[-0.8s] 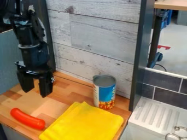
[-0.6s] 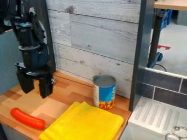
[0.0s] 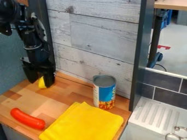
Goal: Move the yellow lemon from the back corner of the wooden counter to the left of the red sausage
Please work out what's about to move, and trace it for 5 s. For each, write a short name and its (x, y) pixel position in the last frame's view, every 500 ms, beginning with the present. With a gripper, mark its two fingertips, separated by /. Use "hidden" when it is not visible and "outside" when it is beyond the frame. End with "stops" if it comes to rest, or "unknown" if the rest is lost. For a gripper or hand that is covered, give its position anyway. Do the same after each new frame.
yellow lemon: (45, 82) (45, 82) (45, 82) (45, 82) (45, 82) (45, 82) (44, 83) hidden hidden hidden (2, 103)
black robot gripper: (34, 82)/(49, 86) (32, 72)/(46, 76) (33, 74)/(44, 78) (34, 78)/(45, 83) (35, 79)/(45, 84) (36, 82)/(46, 87) (38, 86)/(47, 89) (29, 89)/(36, 91) (13, 92)/(17, 95) (0, 97)/(2, 100) (0, 107)/(6, 111)

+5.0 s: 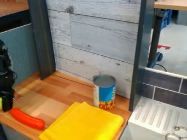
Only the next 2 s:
black robot gripper: (0, 107)/(6, 111) (0, 106)/(4, 111) (0, 106)/(2, 112) (0, 93)/(3, 99) (6, 77)/(15, 84)

